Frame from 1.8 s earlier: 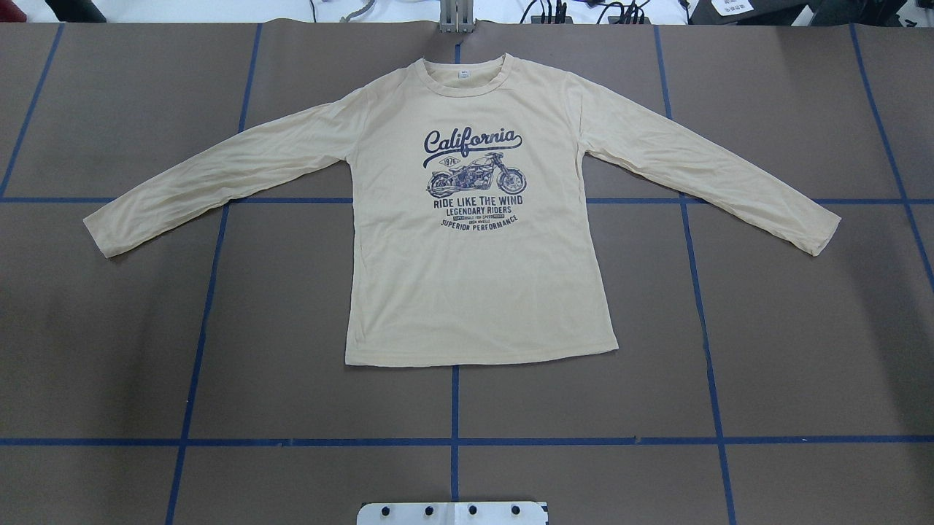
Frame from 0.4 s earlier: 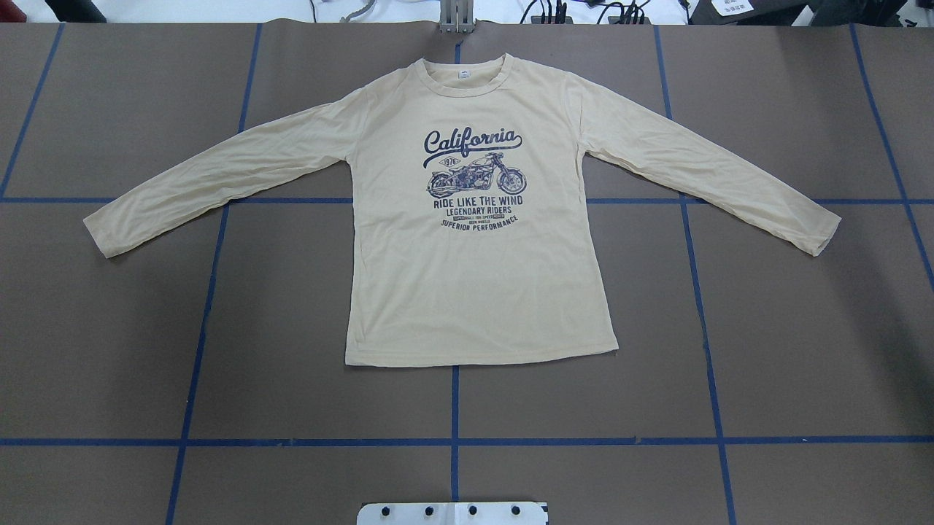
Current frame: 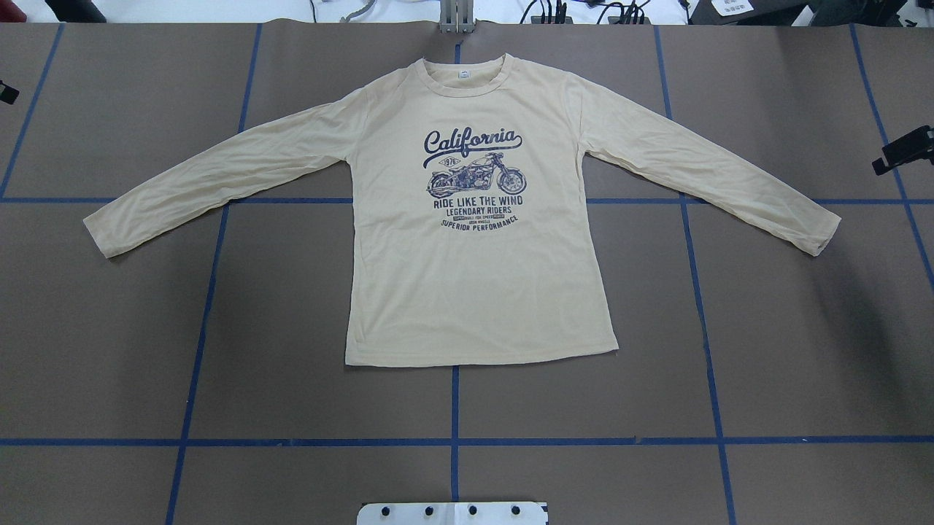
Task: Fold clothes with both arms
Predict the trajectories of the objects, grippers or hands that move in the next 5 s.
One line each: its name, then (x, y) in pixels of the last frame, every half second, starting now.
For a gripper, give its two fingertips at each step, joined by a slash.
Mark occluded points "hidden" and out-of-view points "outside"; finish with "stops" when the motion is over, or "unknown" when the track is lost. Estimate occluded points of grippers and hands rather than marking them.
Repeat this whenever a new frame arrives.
robot's left gripper: outside outside/(30, 113) outside/(32, 113) stops
robot's right gripper: (888, 166)/outside (837, 196)/(882, 188) (796, 219)/(839, 212) (807, 231)/(851, 225) (809, 236)/(854, 229) (812, 238)/(850, 232) (813, 239)/(849, 233) (810, 239)/(846, 233) (814, 237)/(830, 234) (813, 225)/(814, 225) (774, 177)/(774, 176)

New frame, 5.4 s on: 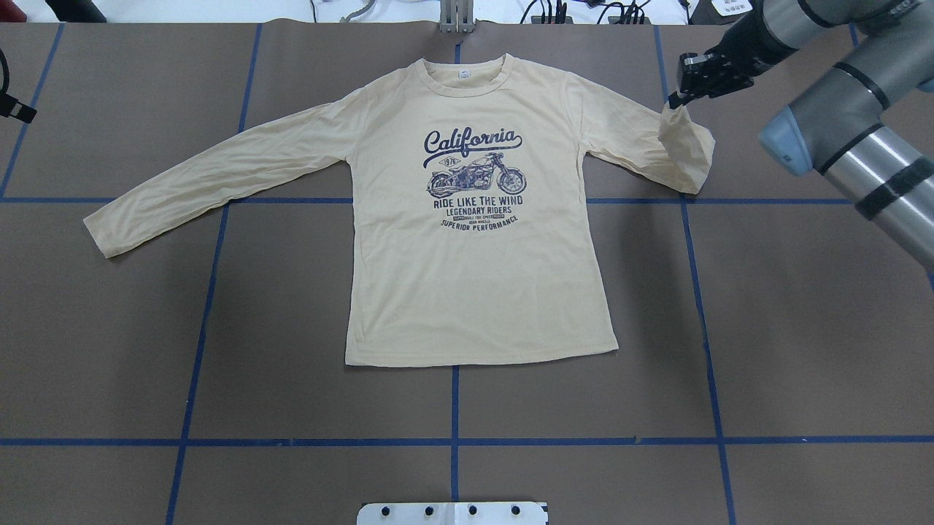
cream long-sleeve printed shirt: (454, 204) (447, 204) (439, 205) (433, 207) stops
robot's left gripper: outside/(36, 118) outside/(35, 121) outside/(34, 125) outside/(35, 125) outside/(40, 120) (1, 97)/(44, 116) (3, 95)/(46, 114) (9, 89)/(54, 105) (30, 105)/(81, 114) (54, 184)/(107, 187) (70, 227)/(121, 227)
robot's right gripper: (687, 111)/(687, 111) (578, 69)/(578, 69) (459, 27)/(459, 27) (400, 44)/(401, 44) (398, 81)/(399, 81) (399, 97)/(401, 97) (361, 81)/(404, 86) (368, 70)/(425, 83) (443, 96)/(500, 105) (550, 123)/(607, 123) (595, 128)/(654, 127)

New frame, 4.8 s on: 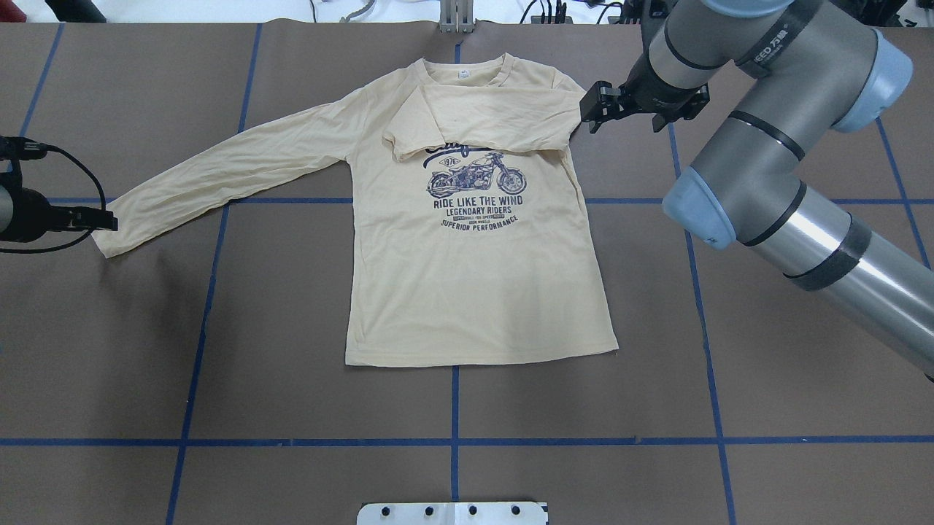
cream long-sleeve printed shirt: (432, 211) (432, 211) (432, 211) (432, 211) (432, 211) (433, 211) (438, 210) (445, 209) (457, 208) (467, 214) (469, 216)
robot's left gripper: (62, 218)/(114, 218) (79, 229)/(128, 229) (84, 230)/(126, 231) (85, 233)/(122, 233) (99, 231)/(118, 231) (118, 228)/(118, 228) (135, 200)/(135, 200) (194, 111)/(194, 111) (291, 27)/(291, 27) outside (506, 20)/(506, 19)
robot's right gripper: (588, 129)/(647, 127) (598, 127)/(656, 126) (598, 125)/(657, 124) (598, 125)/(656, 124) (598, 125)/(656, 124) (600, 122)/(659, 121) (646, 116)/(704, 115) (735, 117)/(793, 112) (812, 141)/(870, 134) (830, 155)/(888, 148) (831, 158)/(888, 151)

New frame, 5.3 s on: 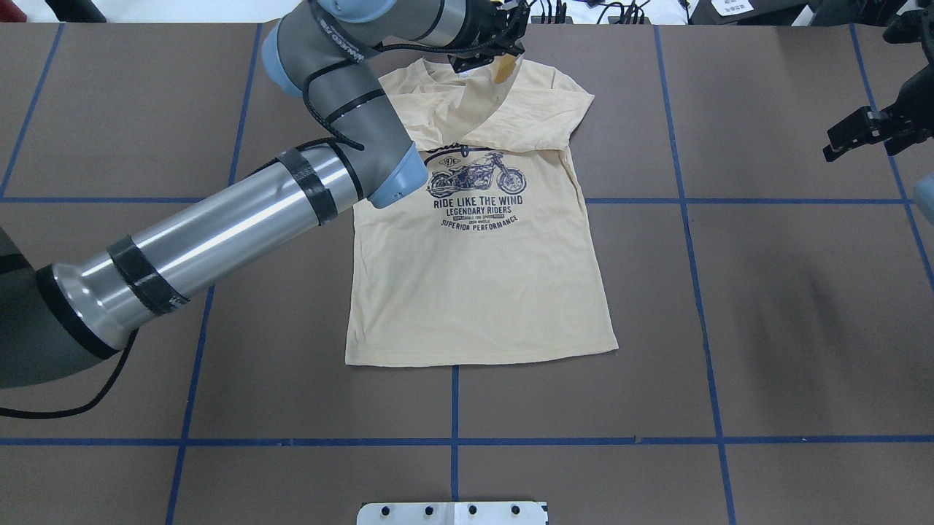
robot's left gripper: (520, 49)/(521, 49) (540, 95)/(540, 95) (565, 111)/(570, 108) (549, 119)/(592, 96) (498, 121)/(544, 96) (393, 170)/(436, 146) (314, 213)/(361, 192) (290, 259)/(337, 241) (294, 269)/(341, 253) stops
robot's right gripper: (828, 156)/(886, 150) (825, 156)/(883, 150) (820, 155)/(876, 150) (809, 151)/(864, 146) (786, 144)/(840, 151) (740, 167)/(794, 183) (662, 230)/(714, 248) (600, 290)/(651, 302) (582, 313)/(633, 322) (580, 324)/(630, 332) (580, 331)/(625, 339)

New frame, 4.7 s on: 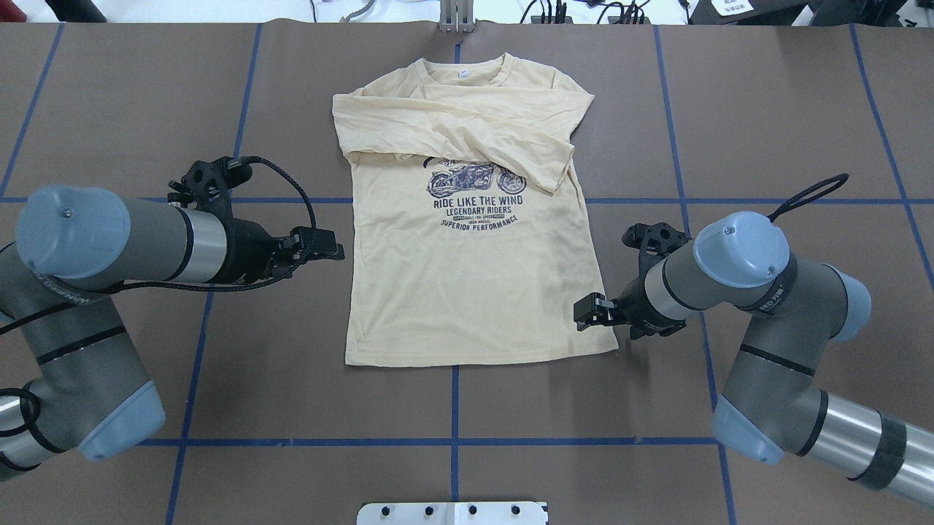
robot's left gripper: (295, 269)/(343, 253) (295, 269)/(343, 253) (295, 270)/(343, 253) (295, 269)/(343, 253) (295, 274)/(342, 258) (316, 327)/(366, 311) (341, 358)/(387, 347) (341, 355)/(381, 345) (335, 350)/(373, 341) (338, 353)/(376, 345) (343, 356)/(376, 349)
robot's right gripper: (580, 328)/(628, 335) (582, 333)/(622, 340) (586, 335)/(617, 341) (594, 338)/(606, 340) (599, 338)/(600, 339) (598, 333)/(599, 333) (598, 327)/(599, 327) stops

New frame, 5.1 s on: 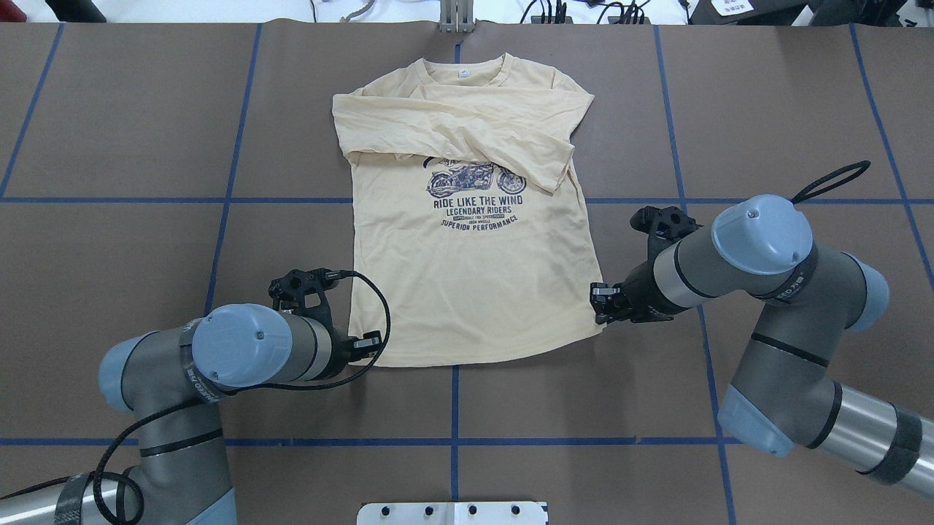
cream long-sleeve printed shirt: (470, 217) (470, 217) (474, 224) (486, 247) (501, 279) (506, 288) (508, 273) (510, 246) (511, 233) (510, 226) (510, 219)
robot's left gripper: (344, 356)/(376, 349) (358, 354)/(371, 351) (369, 350)/(370, 349) (372, 364)/(374, 364) (375, 409)/(377, 409) (381, 443)/(382, 443) (385, 372)/(386, 372) (382, 289)/(383, 289) (390, 249)/(391, 249) (373, 217)/(374, 216) (379, 194)/(380, 194)
robot's right gripper: (599, 319)/(600, 320) (599, 318)/(600, 318) (604, 321)/(605, 321) (633, 357)/(634, 357) (653, 418)/(654, 418) (664, 438)/(665, 438) (644, 350)/(645, 351) (657, 276)/(658, 276) (654, 226)/(655, 226) (644, 187)/(645, 188) (636, 148)/(637, 149)

